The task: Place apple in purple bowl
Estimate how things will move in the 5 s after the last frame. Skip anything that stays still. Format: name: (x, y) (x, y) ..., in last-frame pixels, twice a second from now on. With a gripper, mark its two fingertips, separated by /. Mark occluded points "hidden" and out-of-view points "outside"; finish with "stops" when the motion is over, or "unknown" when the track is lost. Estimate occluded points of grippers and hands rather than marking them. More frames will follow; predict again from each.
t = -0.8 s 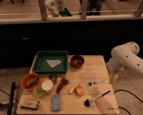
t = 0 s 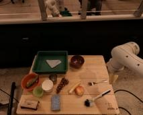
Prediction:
robot's right gripper: (111, 83)/(107, 67) (111, 83)/(107, 67) (110, 86)/(104, 69) (109, 88)/(102, 72) (104, 92)/(96, 75) (100, 94)/(91, 78) (98, 95)/(88, 79) (93, 96)/(83, 80) (91, 96)/(80, 81) (88, 95)/(78, 81) (86, 95)/(76, 81)

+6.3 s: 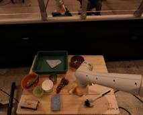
red-yellow apple: (79, 91) (79, 90) (79, 90) (80, 89) (81, 89) (82, 88) (83, 87) (83, 84) (83, 82) (82, 79) (82, 77)
robot's right gripper: (86, 94)/(74, 83) (86, 94)/(74, 83) (86, 94)/(75, 83) (86, 95)/(74, 84) (83, 94)/(75, 86) (82, 90)/(80, 87) (84, 86)/(83, 85) (87, 80)/(86, 80) (86, 77)/(86, 76) (85, 74)/(84, 74) (85, 71)/(85, 70)

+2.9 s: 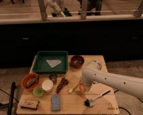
red-yellow apple: (83, 87) (83, 85) (83, 82) (82, 80) (82, 78) (82, 75) (82, 73) (82, 70) (81, 68) (81, 65) (81, 63)
robot's right gripper: (83, 87)/(83, 86) (86, 81)/(86, 81) (86, 77)/(85, 77) (85, 75)/(85, 75) (86, 72)/(85, 71) (86, 68)/(85, 68) (85, 67)/(85, 66) (84, 64)/(84, 63) (83, 63)/(82, 62) (81, 62)/(81, 61) (81, 62)/(80, 61)

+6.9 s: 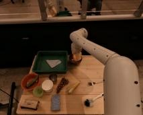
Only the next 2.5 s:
red-yellow apple: (76, 56) (75, 56) (75, 55) (75, 55) (74, 56) (74, 59)
robot's right gripper: (75, 56)/(74, 55) (74, 55)/(74, 54) (75, 55)/(73, 52) (77, 57)/(70, 49) (78, 58)/(70, 48) (78, 57)/(70, 47)

